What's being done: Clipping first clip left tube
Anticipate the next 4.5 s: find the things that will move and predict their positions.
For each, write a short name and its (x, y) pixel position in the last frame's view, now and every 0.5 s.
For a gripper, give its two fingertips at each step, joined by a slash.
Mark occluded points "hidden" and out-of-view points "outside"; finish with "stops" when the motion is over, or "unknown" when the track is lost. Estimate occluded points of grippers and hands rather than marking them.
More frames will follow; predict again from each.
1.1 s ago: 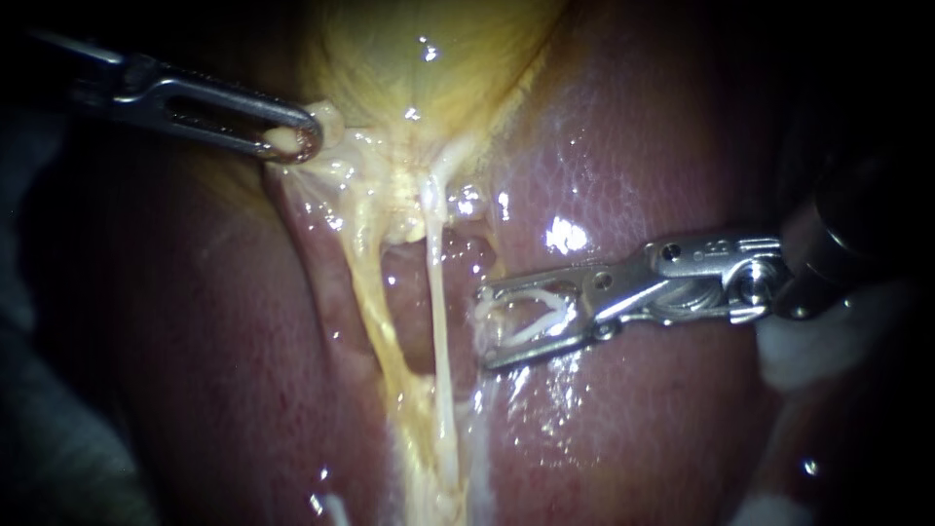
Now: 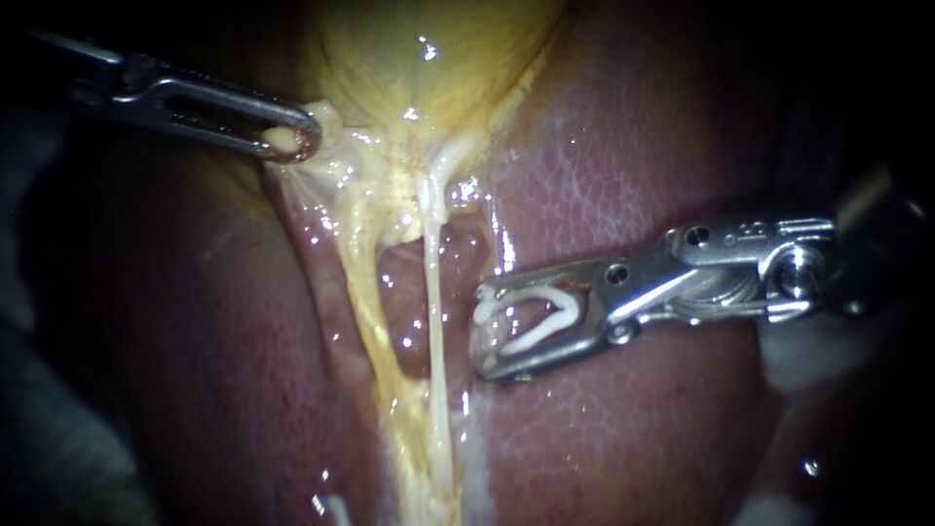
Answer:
white surgical clip: (529, 317) (480, 328) (449, 333) (454, 338) (418, 350) (384, 363) (359, 378) (346, 397) (350, 398) (352, 389)
yellow tissue duct: (374, 330) (374, 330) (374, 330) (374, 330) (374, 330) (371, 331) (361, 339) (350, 352) (355, 353) (361, 352)
right gripper: (479, 291)/(479, 374) (432, 303)/(427, 384) (402, 308)/(392, 386) (415, 313)/(403, 384) (373, 331)/(369, 402) (337, 345)/(336, 416) (310, 357)/(308, 431) (292, 375)/(289, 452) (296, 381)/(295, 446) (299, 393)/(302, 413)

